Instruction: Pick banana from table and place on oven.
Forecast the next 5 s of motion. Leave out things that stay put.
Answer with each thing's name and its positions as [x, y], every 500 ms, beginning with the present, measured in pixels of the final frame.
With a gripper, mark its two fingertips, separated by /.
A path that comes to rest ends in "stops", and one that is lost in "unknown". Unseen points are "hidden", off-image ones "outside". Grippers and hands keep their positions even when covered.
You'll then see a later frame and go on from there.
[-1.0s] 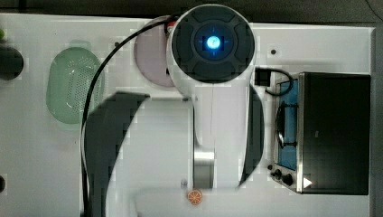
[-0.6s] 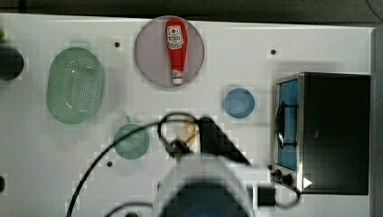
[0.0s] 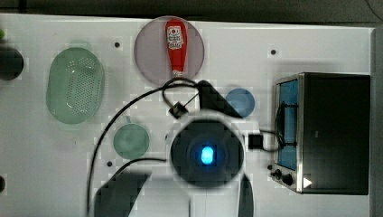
peeled yellow banana: hidden [187, 134] [187, 134] hidden [187, 134] hidden [190, 112] hidden hidden hidden hidden
gripper: [211, 145]/[186, 116] [208, 141]/[190, 120] [204, 139]/[187, 121] [194, 144]/[177, 127] [193, 134]/[187, 127] [193, 138]/[185, 130] [197, 116]/[188, 106] [250, 117]/[240, 103] [327, 139]/[319, 128] [349, 154]/[334, 138] [361, 137]/[335, 114]

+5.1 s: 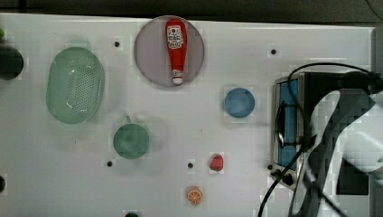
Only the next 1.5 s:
gripper: [353, 137]/[326, 115] [312, 137]/[283, 108] [215, 140]/[187, 103] [199, 153]/[171, 115]

